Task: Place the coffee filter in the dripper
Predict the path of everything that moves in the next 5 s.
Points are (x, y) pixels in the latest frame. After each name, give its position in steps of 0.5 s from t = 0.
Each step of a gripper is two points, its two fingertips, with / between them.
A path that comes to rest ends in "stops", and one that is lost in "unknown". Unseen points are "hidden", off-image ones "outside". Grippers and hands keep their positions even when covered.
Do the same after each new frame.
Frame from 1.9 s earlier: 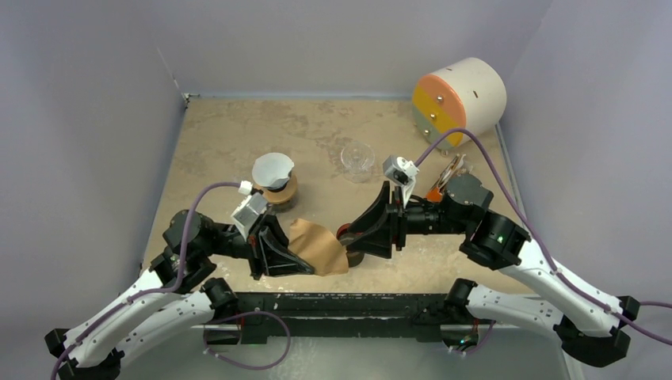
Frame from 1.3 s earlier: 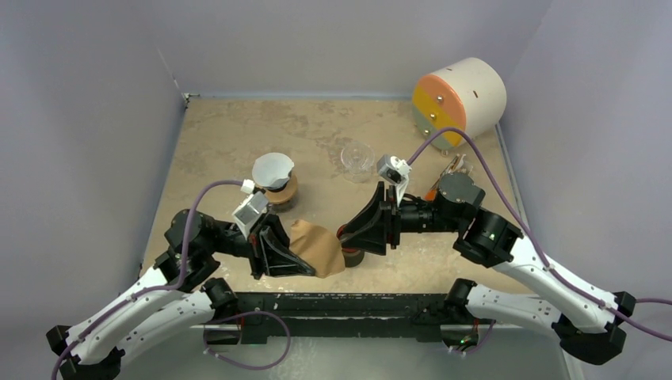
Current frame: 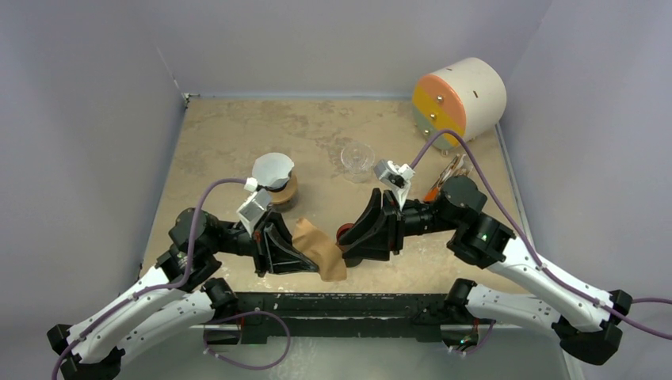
brown paper coffee filter: (319, 250) (321, 246) (322, 238) (323, 234) (325, 236) (322, 238) (322, 243) (321, 248) stops
robot's left gripper: (319, 264)/(319, 265) (321, 261)/(321, 262) (324, 254)/(324, 255) (323, 250)/(323, 251) (322, 254)/(322, 255) (319, 256)/(319, 257) (319, 262)/(318, 263) (319, 265)/(318, 266) stops
robot's right gripper: (342, 253)/(339, 242) (344, 255)/(340, 245) (343, 255)/(340, 245) (345, 254)/(342, 244) (364, 246)/(363, 239) (347, 243)/(347, 243) (348, 241)/(348, 241) (346, 238)/(346, 238) (352, 243)/(351, 237) (345, 250)/(344, 244) (349, 254)/(347, 249)

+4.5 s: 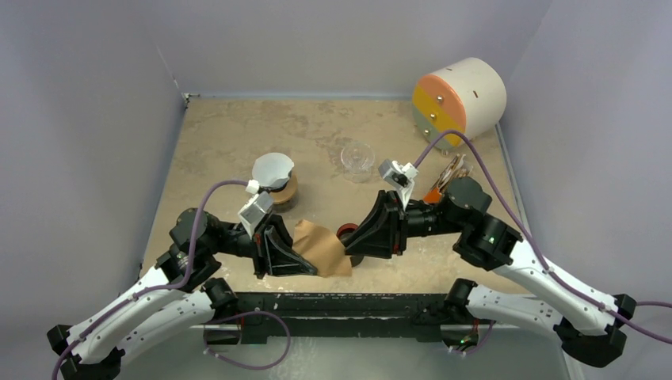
brown paper coffee filter: (321, 250) (321, 250) (321, 250) (348, 271) (380, 295) (382, 291) (382, 291) (382, 291) (382, 291) (380, 292) (376, 294)
robot's left gripper: (318, 267)/(318, 269) (318, 268)/(317, 269) (318, 268)/(317, 269) (322, 254)/(319, 265) (304, 237)/(310, 249) (304, 236)/(312, 249) (304, 235)/(313, 251) (304, 236)/(313, 253) (304, 240)/(312, 257) stops
robot's right gripper: (345, 250)/(344, 244) (349, 254)/(347, 249) (348, 254)/(348, 254) (350, 257)/(350, 257) (348, 251)/(348, 251) (354, 248)/(354, 248) (382, 263)/(397, 258) (387, 279)/(407, 278) (379, 280)/(399, 280) (375, 282)/(393, 282) (382, 284)/(384, 284)

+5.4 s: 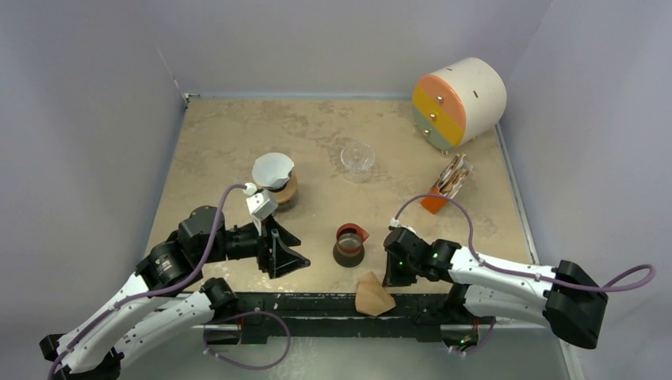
robot's right gripper: (384, 284)/(384, 284) (377, 279)/(388, 279) (369, 297)/(386, 290) (362, 302)/(378, 292) (365, 305)/(371, 300) (358, 305)/(370, 296) (360, 305)/(373, 294) (363, 303)/(368, 299) (368, 299)/(368, 299) (356, 299)/(356, 299) (333, 288)/(333, 288)

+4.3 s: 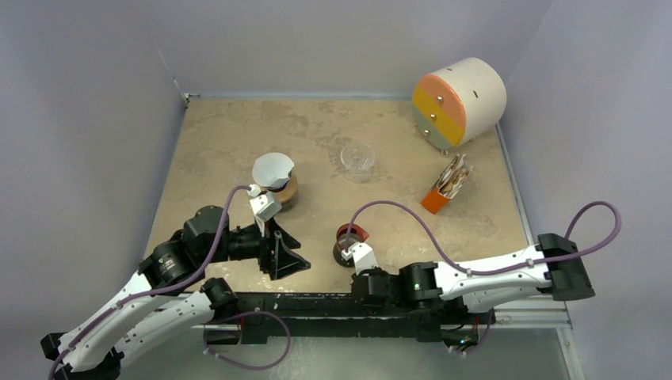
brown paper coffee filter: hidden hidden (320, 259) (315, 257) (308, 250) (308, 244) (311, 246) (304, 245) (303, 247) (306, 254) (309, 261)
robot's left gripper: (302, 245)/(310, 263) (299, 247)/(310, 261) (294, 252)/(307, 252) (296, 247)/(311, 242) (303, 242)/(307, 240) (307, 241)/(307, 240) (308, 241)/(309, 240) (300, 239)/(301, 238) (298, 243)/(299, 243) (307, 259)/(308, 260) (308, 260)/(308, 261)
robot's right gripper: (363, 298)/(363, 298) (343, 297)/(343, 297) (328, 268)/(328, 268) (318, 257)/(318, 257) (313, 263)/(313, 263) (315, 264)/(315, 264) (322, 272)/(327, 256) (303, 269)/(317, 244) (320, 246)/(335, 222) (316, 277)/(319, 251) (310, 269)/(310, 269)

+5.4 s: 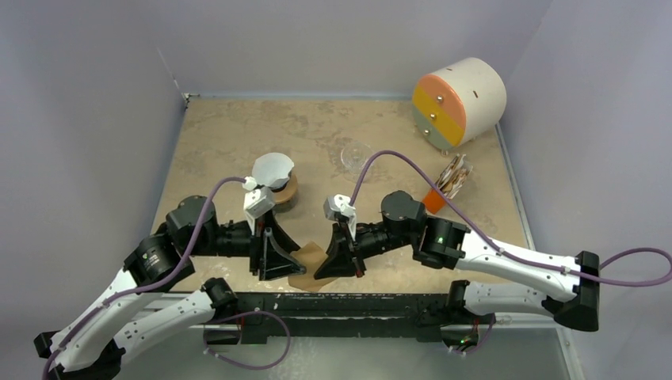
brown paper coffee filter: (312, 267) (324, 280) (332, 288) (331, 286) (330, 283) (330, 283) (331, 283) (331, 282) (331, 276) (330, 260) (331, 242)
robot's left gripper: (305, 252)/(307, 268) (302, 257)/(301, 273) (311, 258)/(310, 270) (313, 261)/(311, 271) (315, 262)/(314, 269) (315, 260)/(315, 267) (316, 260)/(315, 266) (318, 260)/(318, 266) (322, 261)/(322, 266) (314, 258)/(314, 267) (303, 244)/(307, 254)
robot's right gripper: (314, 275)/(314, 275) (334, 292)/(334, 292) (335, 293)/(335, 293) (334, 290)/(334, 290) (334, 288)/(334, 288) (335, 289)/(335, 289) (335, 289)/(335, 289) (335, 290)/(335, 290) (334, 290)/(334, 290) (333, 276)/(333, 276) (332, 252)/(332, 252)

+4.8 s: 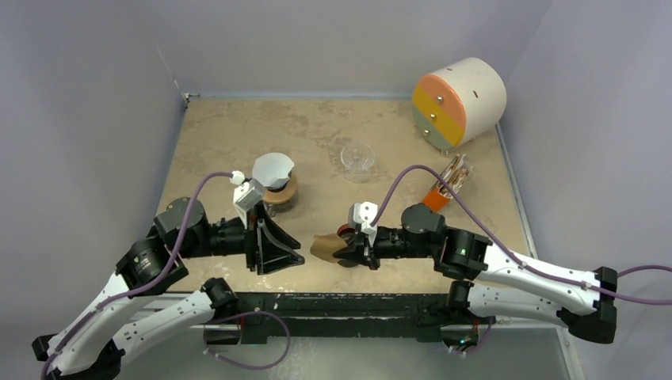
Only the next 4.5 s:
brown paper coffee filter: (329, 249) (336, 229) (344, 210) (352, 190) (353, 191) (353, 193) (351, 197) (346, 204) (341, 210) (336, 242)
robot's left gripper: (302, 245)/(305, 257) (301, 238)/(307, 244) (310, 229)/(317, 228) (340, 209)/(338, 215) (336, 197)/(327, 215) (335, 204)/(334, 205) (334, 196)/(332, 204) (335, 194)/(334, 196) (330, 203)/(330, 204) (325, 238)/(325, 240)
robot's right gripper: (333, 254)/(333, 254) (331, 229)/(331, 229) (335, 209)/(335, 209) (345, 196)/(345, 196) (344, 196)/(344, 196) (346, 197)/(346, 197) (346, 199)/(346, 199) (339, 202)/(339, 202) (349, 216)/(352, 202) (373, 227)/(381, 201)

